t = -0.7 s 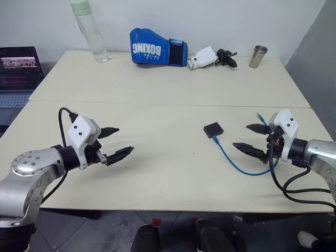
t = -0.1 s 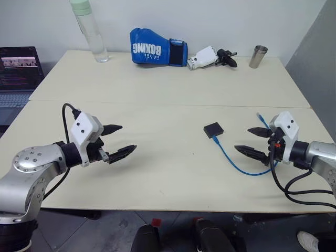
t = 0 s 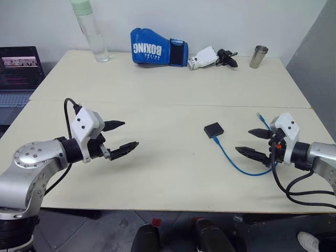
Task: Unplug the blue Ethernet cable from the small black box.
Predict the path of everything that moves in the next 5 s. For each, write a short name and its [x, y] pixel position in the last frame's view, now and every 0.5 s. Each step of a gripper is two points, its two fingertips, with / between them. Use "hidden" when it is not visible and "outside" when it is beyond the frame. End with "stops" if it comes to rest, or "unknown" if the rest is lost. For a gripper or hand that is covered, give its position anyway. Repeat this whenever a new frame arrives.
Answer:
small black box: [213, 130] [213, 130] [213, 130] [212, 130] [199, 125] [173, 126] [164, 129] stops
blue Ethernet cable: [251, 152] [251, 152] [251, 152] [251, 152] [247, 147] [235, 141] [229, 140] [228, 140] stops
left gripper: [125, 123]/[139, 142] [150, 134]/[158, 156] [165, 141]/[171, 166] [165, 141]/[171, 165] [158, 134]/[166, 153] [158, 127]/[166, 137] [163, 125]/[168, 132] [164, 126]/[169, 132] [164, 127]/[168, 133] [165, 125]/[167, 131] [166, 127]/[168, 134]
right gripper: [248, 131]/[235, 148] [235, 136]/[220, 148] [226, 137]/[212, 145] [220, 137]/[212, 142] [208, 132]/[206, 135] [186, 127]/[187, 132] [178, 128]/[179, 134] [176, 128]/[176, 137] [176, 128]/[176, 144] [179, 127]/[177, 143] [176, 128]/[174, 142]

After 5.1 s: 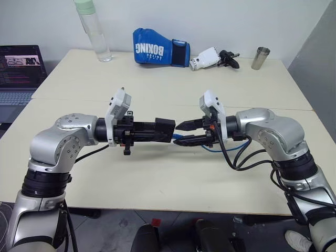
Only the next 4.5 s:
small black box: [164, 130] [164, 131] [164, 131] [157, 130] [152, 130] [147, 122] [130, 111] [127, 121] [126, 125] [126, 125]
blue Ethernet cable: [226, 140] [225, 140] [225, 141] [228, 138] [231, 135] stops
left gripper: [166, 128]/[169, 135] [166, 128]/[168, 136] [165, 129]/[167, 136] [159, 127]/[161, 135] [154, 127]/[156, 134] [147, 119]/[151, 125] [129, 109]/[135, 113] [125, 118]/[134, 123] [120, 126]/[133, 131] [108, 127]/[124, 136]
right gripper: [175, 128]/[173, 142] [174, 131]/[172, 141] [173, 134]/[171, 140] [185, 123]/[183, 127] [201, 107]/[195, 110] [198, 103]/[187, 112] [179, 109]/[168, 126] [174, 113]/[163, 131] [174, 114]/[163, 133] [202, 116]/[191, 135]

